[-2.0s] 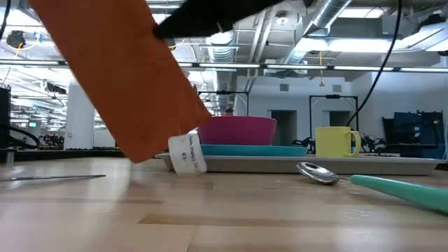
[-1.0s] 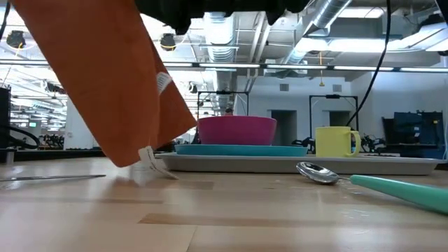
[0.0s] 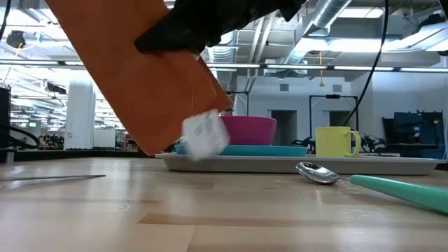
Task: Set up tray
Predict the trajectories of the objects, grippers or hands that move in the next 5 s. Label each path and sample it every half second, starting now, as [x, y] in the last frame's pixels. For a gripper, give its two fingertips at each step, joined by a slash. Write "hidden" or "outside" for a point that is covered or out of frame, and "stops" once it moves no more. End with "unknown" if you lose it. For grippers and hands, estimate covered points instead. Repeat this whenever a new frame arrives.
orange cloth napkin: [136, 59] [140, 70] [212, 88] [284, 105] [356, 122] [352, 135] [351, 143] [352, 144] [355, 145] [354, 145] [357, 148]
robot's right gripper: [141, 48]/[141, 50] [158, 69]/[158, 69] [213, 49]/[213, 49] [323, 63]/[323, 63] [330, 103]/[330, 103] [328, 121]/[328, 121] [327, 136]/[325, 131] [330, 138]/[325, 127] [344, 143]/[333, 128] [334, 120]/[328, 113] [402, 151]/[387, 147]

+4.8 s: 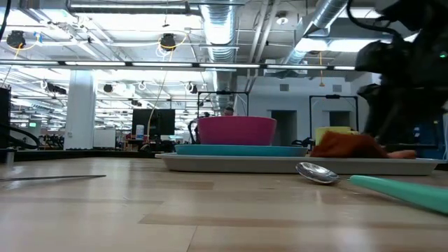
grey tray: [300, 164] [300, 164] [300, 164] [300, 164] [297, 164] [291, 163] [289, 163] [289, 163] [293, 163] stops
yellow mug: [336, 143] [336, 143] [336, 143] [336, 143] [329, 143] [321, 143] stops
robot's left gripper: outside outside outside outside [147, 4]/outside [146, 9]/[142, 0] stops
robot's right gripper: [380, 144]/[367, 141] [415, 155]/[403, 151] [392, 148]/[391, 147] [387, 149]/[387, 149] [385, 169]/[385, 169] [366, 161]/[366, 161] [341, 136]/[341, 136] [327, 160]/[327, 160] [353, 166]/[353, 166] [349, 159]/[349, 159] [349, 144]/[349, 144]

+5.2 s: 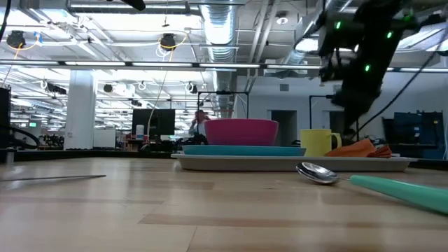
orange cloth napkin: [358, 150] [358, 150] [358, 152] [357, 153] [346, 154] [344, 155] stops
robot's left gripper: [145, 9]/outside [146, 9]/[142, 0] [150, 8]/[146, 1] [150, 8]/[146, 1] [148, 8]/[145, 0] [147, 9]/[143, 1] [147, 9]/[143, 1] [147, 9]/[143, 1] [147, 9]/[143, 1] [93, 27]/[91, 18] [30, 43]/[27, 37]
robot's right gripper: [347, 126]/[347, 126] [342, 117]/[342, 117] [359, 149]/[359, 149] [350, 164]/[350, 164] [307, 161]/[307, 161] [313, 142]/[313, 142] [324, 163]/[324, 163] [316, 159]/[316, 159] [333, 140]/[333, 140] [335, 101]/[335, 102] [336, 89]/[330, 96]

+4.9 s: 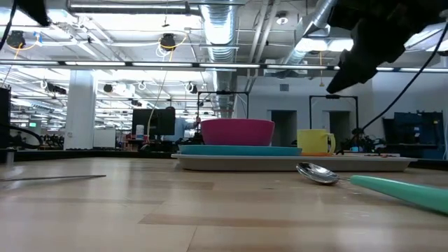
blue-handled fork: hidden hidden hidden hidden hidden hidden hidden hidden [191, 69] [202, 62] [210, 66]
robot's left gripper: [46, 27]/[42, 17] outside outside outside outside outside outside [163, 84]/[163, 84] [207, 59]/[207, 59] [220, 51]/[220, 51] [233, 51]/[233, 51]
robot's right gripper: [333, 86]/[329, 92] [333, 97]/[325, 106] [324, 99]/[319, 107] [310, 98]/[309, 105] [310, 98]/[308, 105] [309, 98]/[308, 105] [307, 96]/[307, 104] [287, 103]/[289, 113] [245, 53]/[253, 67] [233, 31]/[241, 49] [231, 39]/[240, 56]

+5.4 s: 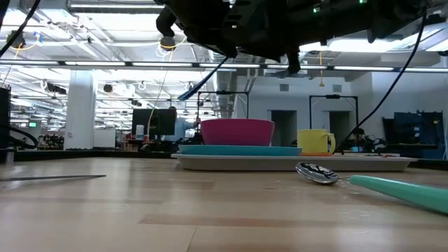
blue-handled fork: [216, 69] [227, 87] [264, 98] [301, 109] [332, 121] [328, 137] [323, 146] hidden hidden hidden hidden
robot's left gripper: [234, 55]/[234, 55] [235, 60]/[241, 61] [234, 54]/[237, 57] outside [214, 4]/[216, 6] [208, 11]/[209, 13] [206, 14]/[208, 16] [206, 15]/[208, 16] [187, 24]/[189, 26] [140, 34]/[140, 35] [125, 14]/[125, 14]
robot's right gripper: [234, 46]/[237, 50] [238, 55]/[238, 55] [275, 26]/[275, 27] [342, 78]/[342, 78] [306, 99]/[306, 99] [297, 125]/[297, 125] [300, 144]/[301, 147] [289, 126]/[292, 132] [298, 94]/[300, 103] [344, 72]/[345, 85] [346, 127]/[347, 137]

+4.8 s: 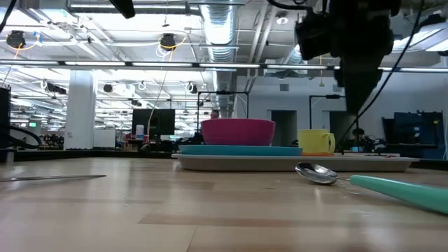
green-handled spoon: [382, 187] [382, 187] [382, 187] [383, 186] [385, 186] [384, 178] [377, 155] [371, 133] [366, 79] [353, 94] [344, 133]
robot's left gripper: [129, 21]/[130, 20] [117, 8]/[117, 7] [116, 6]/[116, 5] [116, 6]/[116, 5] [120, 5]/[119, 4] [123, 3]/[122, 3] [126, 2]/[125, 2] stops
robot's right gripper: [353, 102]/[353, 113] [349, 173]/[351, 178] [340, 166]/[345, 173] [332, 171]/[343, 179] [343, 182]/[354, 188] [347, 185]/[356, 188] [356, 188]/[357, 188] [343, 135]/[343, 135] [345, 72]/[345, 72] [328, 95]/[328, 95] [327, 129]/[327, 129]

